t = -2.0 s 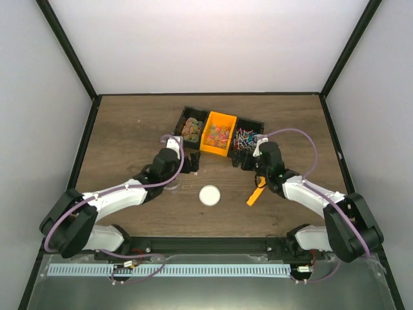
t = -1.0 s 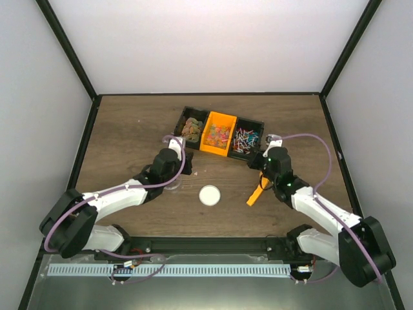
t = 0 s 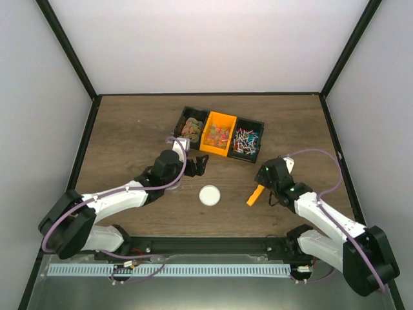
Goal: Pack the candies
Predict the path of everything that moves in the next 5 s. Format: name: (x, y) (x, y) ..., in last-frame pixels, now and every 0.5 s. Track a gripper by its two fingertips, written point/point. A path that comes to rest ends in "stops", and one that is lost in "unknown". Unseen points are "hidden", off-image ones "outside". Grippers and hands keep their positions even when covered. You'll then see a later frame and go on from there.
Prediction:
orange scoop: (262, 185) (257, 183) (251, 182) (245, 178) (242, 175) (237, 177) (219, 181) (208, 183) (206, 180) (208, 178) (211, 174)
white round lid: (210, 195) (210, 195) (210, 195) (210, 195) (210, 195) (209, 200) (208, 210) (207, 217) stops
robot's left gripper: (188, 153)/(208, 156) (189, 154)/(209, 157) (190, 154)/(209, 157) (188, 153)/(208, 157) (188, 153)/(208, 157) (188, 153)/(209, 157) (178, 149)/(199, 149) (181, 156)/(201, 156) stops
robot's right gripper: (260, 170)/(276, 178) (259, 179)/(271, 183) (245, 180)/(255, 181) (233, 186)/(248, 188) (237, 190)/(242, 191) (234, 198)/(240, 198) (214, 194)/(220, 191) (214, 184)/(232, 179) (213, 197)/(224, 199) (211, 187)/(221, 192) (211, 178)/(221, 183)

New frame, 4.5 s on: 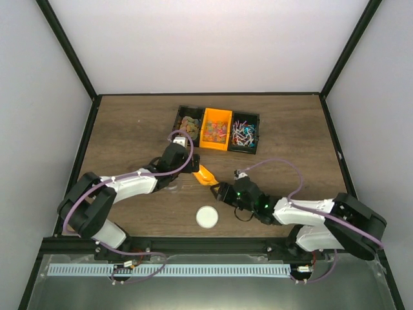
orange scoop: (208, 178) (211, 174) (215, 171) (216, 169) (213, 164) (215, 165) (232, 162) (234, 138) (234, 114) (226, 105) (198, 124)
robot's left gripper: (178, 156)/(199, 157) (179, 157)/(200, 158) (185, 157)/(195, 158) (187, 149)/(207, 146) (187, 155)/(206, 152) (181, 142)/(199, 137) (180, 143)/(196, 139) (180, 148)/(196, 143) (178, 147)/(194, 142) stops
robot's right gripper: (211, 187)/(222, 192) (211, 178)/(221, 183) (221, 165)/(230, 166) (219, 177)/(234, 171) (221, 178)/(225, 176) (222, 180)/(226, 178) (244, 178)/(247, 177) (234, 167)/(238, 166) (220, 121)/(225, 122) (221, 128)/(227, 129) (193, 132)/(198, 130)

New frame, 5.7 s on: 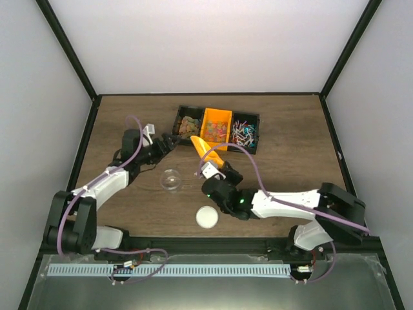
orange scoop: (208, 154) (206, 162) (203, 164) (203, 165) (204, 164) (206, 164) (206, 161) (206, 156) (206, 153) stops
robot's left gripper: (169, 149)/(180, 138) (178, 151)/(184, 143) (184, 153)/(188, 146) (186, 150)/(187, 148) (186, 150)/(186, 149) (187, 152)/(188, 151) (188, 149)/(188, 149) (186, 146)/(186, 145) (184, 143)/(184, 142) stops
robot's right gripper: (223, 165)/(226, 162) (224, 174)/(226, 171) (219, 172)/(221, 169) (216, 172)/(218, 169) (216, 173)/(218, 169) (217, 174)/(220, 169) (223, 166)/(235, 159) (223, 146)/(239, 148) (234, 149)/(243, 157) (229, 153)/(235, 160) (229, 152)/(231, 155)

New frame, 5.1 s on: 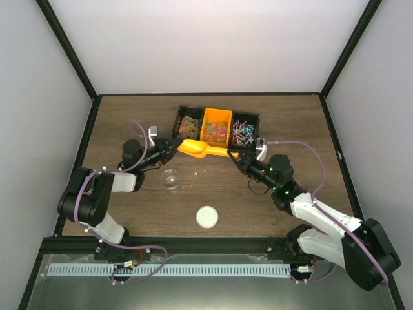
orange scoop: (204, 150) (220, 138) (236, 126) (247, 118) (246, 120) (244, 121) (242, 123) (246, 128) (243, 129) (239, 127) hidden
robot's left gripper: (182, 141)/(183, 140) (183, 145)/(183, 136) (173, 140)/(178, 133) (184, 122)/(196, 114) (195, 130)/(209, 123) (194, 133)/(209, 127) (195, 135)/(209, 129) (208, 135)/(222, 128) stops
robot's right gripper: (229, 150)/(231, 153) (231, 151)/(234, 153) (246, 122)/(251, 123) (250, 118)/(256, 119) (254, 120)/(260, 120) (247, 121)/(252, 121) (243, 124)/(248, 123) (238, 134)/(243, 133) (237, 136)/(242, 135) (239, 137)/(243, 136) (243, 135)/(248, 135)

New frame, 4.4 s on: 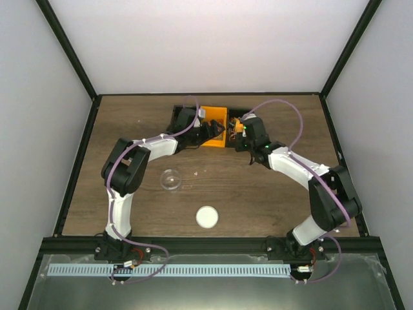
orange scoop: (239, 127) hidden (245, 127) (236, 130) (232, 133) (233, 133) (235, 134) (237, 136) (235, 138) (234, 139) (230, 149)
black bin of gummies: (185, 125) (185, 125) (185, 125) (179, 126) (175, 126) stops
orange bin of candies: (213, 127) (213, 127) (212, 126) (206, 126) (203, 126) stops
black bin of lollipops: (240, 128) (240, 128) (241, 127) (234, 126) (231, 126) stops
robot's left gripper: (211, 135)/(224, 128) (211, 134)/(224, 128) (212, 132)/(225, 126) (213, 133)/(225, 126) (213, 134)/(225, 127) (212, 134)/(225, 127) (212, 133)/(225, 126) (212, 126)/(224, 119) (212, 126)/(225, 119) (198, 116)/(211, 108) (176, 141)/(190, 132)
robot's right gripper: (237, 137)/(242, 136) (243, 137)/(248, 136) (239, 139)/(244, 138) (231, 137)/(236, 136) (237, 144)/(241, 145) (240, 144)/(242, 146) (243, 144)/(246, 146) (247, 147)/(249, 149) (250, 144)/(252, 146) (249, 149)/(251, 151) (248, 167)/(249, 168)

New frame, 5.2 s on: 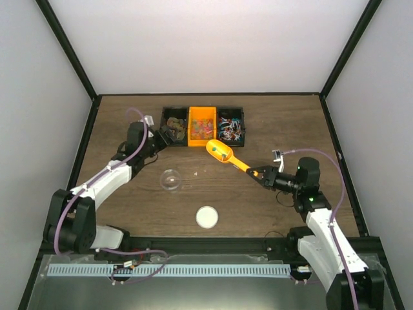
orange scoop: (228, 156) (211, 171) (201, 170) (193, 167) (190, 170) (188, 170) (188, 171) (187, 170) (194, 159) (201, 147) (204, 139)
clear round jar: (171, 180) (171, 180) (171, 180) (171, 180) (171, 180) (171, 180) (173, 177) (177, 174) stops
robot's left gripper: (164, 139)/(177, 130) (158, 145)/(172, 135) (152, 149)/(164, 138) (150, 149)/(161, 137) (150, 149)/(161, 137) (150, 149)/(161, 137) (150, 149)/(161, 137) (150, 148)/(161, 137) (149, 147)/(160, 135) (157, 144)/(166, 134) (187, 157)/(191, 149)
robot's right gripper: (247, 171)/(248, 172) (232, 182)/(234, 183) (222, 179)/(224, 180) (211, 174)/(214, 175) (208, 179)/(211, 179) (206, 178)/(209, 177) (201, 179)/(205, 177) (201, 179)/(206, 177) (205, 174)/(209, 172) (222, 157)/(225, 157) (224, 153)/(226, 153)

